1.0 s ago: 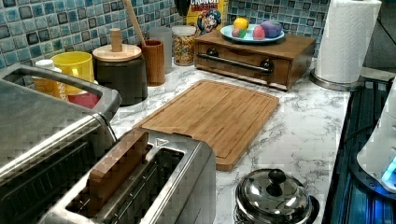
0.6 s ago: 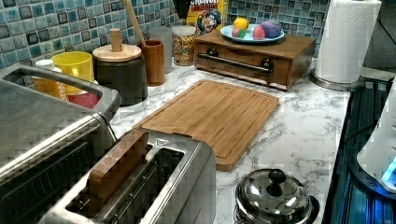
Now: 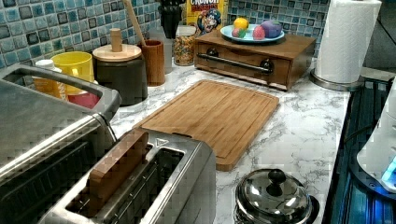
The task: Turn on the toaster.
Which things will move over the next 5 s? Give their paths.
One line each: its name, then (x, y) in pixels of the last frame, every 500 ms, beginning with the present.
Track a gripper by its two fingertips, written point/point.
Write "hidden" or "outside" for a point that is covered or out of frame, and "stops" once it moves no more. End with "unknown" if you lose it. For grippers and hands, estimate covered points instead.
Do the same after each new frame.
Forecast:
brown toy bread slice: (118, 171) (118, 171) (118, 171) (118, 171) (118, 171) (118, 171) (117, 174) (117, 181) (115, 189) (114, 193) (114, 194)
black robot gripper: (170, 38)/(172, 37) (179, 65)/(181, 63) (181, 80)/(183, 77) (182, 96)/(185, 93) (182, 107)/(184, 104) (180, 118)/(182, 115) (187, 135)/(189, 132) (187, 145)/(189, 143) (185, 155)/(187, 152) (183, 160)/(185, 157) (183, 161)/(184, 158)

